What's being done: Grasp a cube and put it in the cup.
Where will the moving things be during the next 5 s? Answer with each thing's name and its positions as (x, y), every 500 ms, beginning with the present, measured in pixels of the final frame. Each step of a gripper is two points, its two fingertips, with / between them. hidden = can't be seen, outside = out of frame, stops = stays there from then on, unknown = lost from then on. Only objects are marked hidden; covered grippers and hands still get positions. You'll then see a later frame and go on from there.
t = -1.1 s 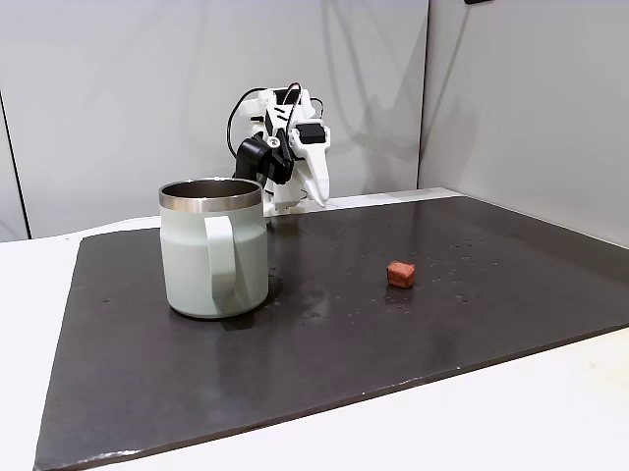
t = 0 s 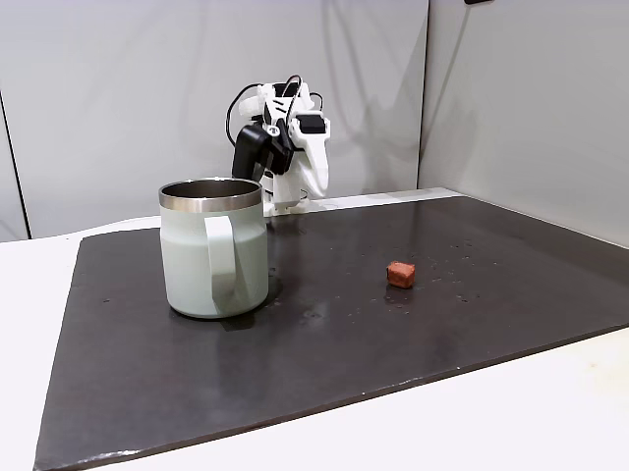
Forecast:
gripper: (322, 195)/(322, 195) (330, 149)/(330, 149) (344, 154)/(344, 154) (358, 180)/(358, 180) (385, 209)/(385, 209) (391, 226)/(393, 226) (407, 239)/(423, 239) (400, 246)/(426, 249) (387, 273)/(412, 282) (387, 280)/(412, 290) (386, 280)/(397, 285)

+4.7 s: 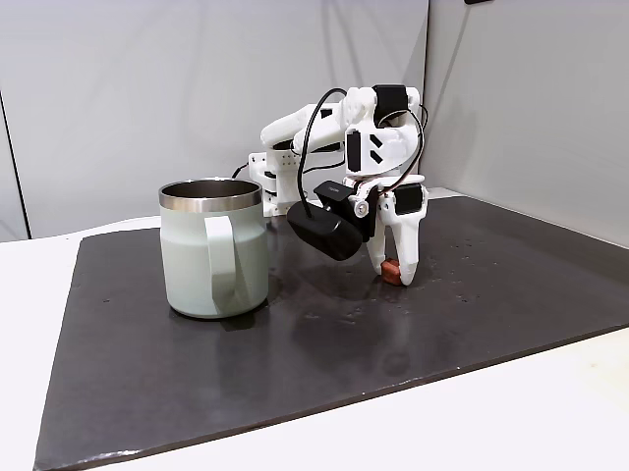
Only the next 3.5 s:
small red cube: (394, 272) (390, 269) (399, 198) (321, 173) (244, 148) (187, 133) (202, 156) hidden
gripper: (387, 280)/(406, 288) (386, 280)/(397, 285) (399, 212)/(411, 209) (371, 116)/(380, 104) (268, 118)/(270, 106) (182, 143)/(179, 133) (203, 176)/(204, 171) (203, 179)/(205, 168)

